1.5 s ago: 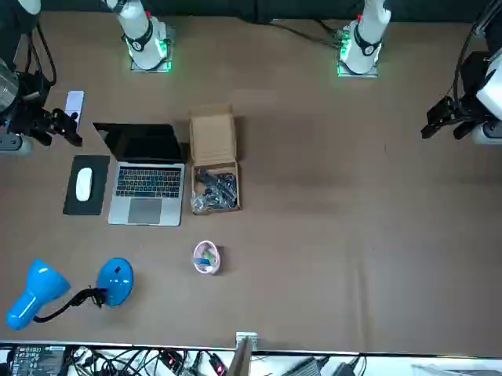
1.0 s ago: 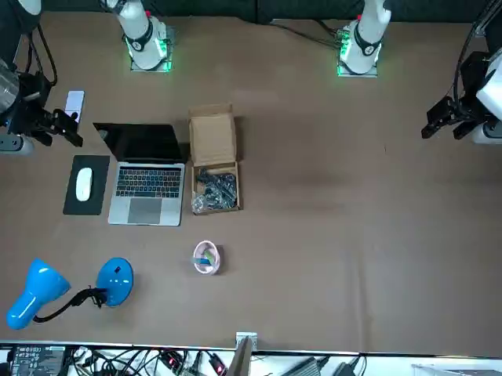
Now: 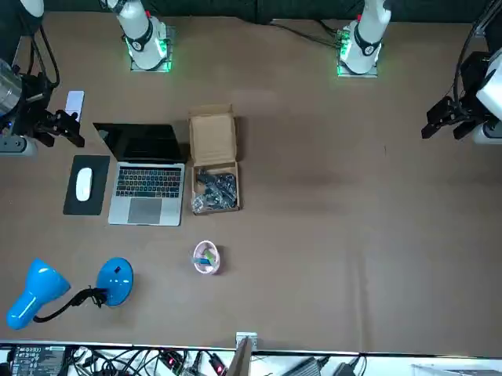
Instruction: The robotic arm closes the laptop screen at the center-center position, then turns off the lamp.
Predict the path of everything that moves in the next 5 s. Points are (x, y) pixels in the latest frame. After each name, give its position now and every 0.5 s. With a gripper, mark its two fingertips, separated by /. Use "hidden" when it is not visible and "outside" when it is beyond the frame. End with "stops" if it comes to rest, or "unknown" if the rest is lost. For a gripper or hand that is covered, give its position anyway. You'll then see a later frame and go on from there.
silver laptop: (144, 174) (144, 174) (144, 174) (144, 174) (144, 174) (144, 174) (144, 174) (144, 174) (144, 174) (144, 176) (144, 185)
left gripper: (82, 146)/(84, 143) (83, 134)/(85, 130) (84, 122)/(87, 118) (88, 106)/(92, 103) (107, 85)/(111, 83) (119, 86)/(123, 85) (128, 100)/(131, 99) (134, 113)/(138, 111) (135, 121)/(139, 120) (135, 130)/(139, 129) (134, 146)/(138, 144)

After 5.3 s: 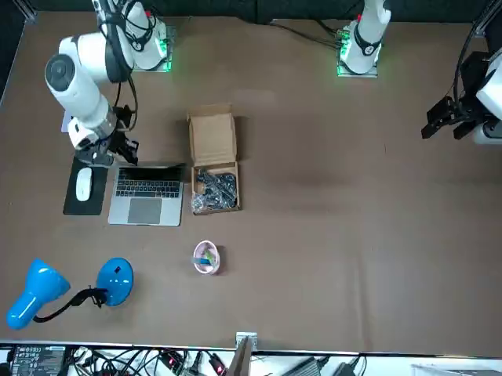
left gripper: (133, 164)/(137, 162) (137, 183)/(141, 181) (141, 199)/(144, 197) (143, 207)/(146, 204) (138, 209)/(141, 207) (131, 208)/(135, 205) (125, 211)/(129, 209) (123, 215)/(127, 213) (131, 221)/(135, 219) (138, 227)/(141, 225) (139, 235)/(143, 234)

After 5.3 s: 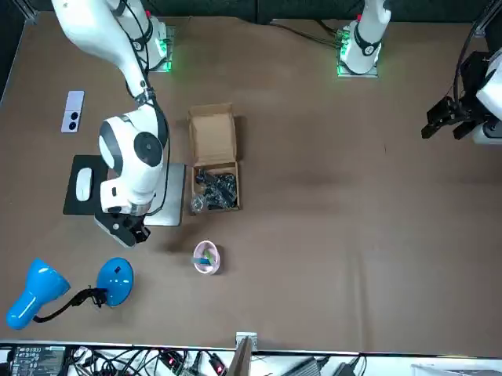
left gripper: (141, 240)/(145, 239) (140, 247)/(143, 246) (138, 254)/(142, 252) (136, 259)/(140, 258) (135, 261)/(139, 259) (134, 263)/(138, 261) (133, 265)/(137, 263) (132, 266)/(136, 265) stops

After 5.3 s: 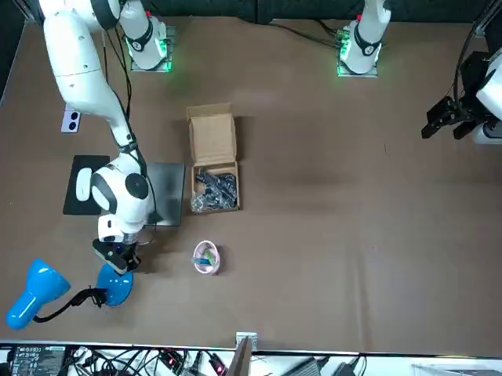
left gripper: (130, 269)/(134, 268) (130, 269)/(134, 268) (130, 270)/(134, 268) (130, 270)/(134, 269) (129, 271)/(133, 270) (129, 272)/(133, 271) (129, 273)/(133, 272) (125, 278)/(129, 276) (120, 279)/(124, 277) (117, 280)/(121, 278) (122, 267)/(126, 266)

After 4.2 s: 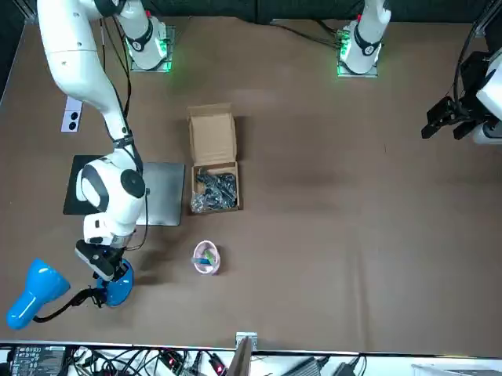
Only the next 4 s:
left gripper: (118, 280)/(122, 277) (117, 280)/(121, 278) (127, 254)/(131, 253) (133, 222)/(136, 220) (122, 176)/(126, 173) (95, 138)/(98, 135) (79, 125)/(81, 121) stops

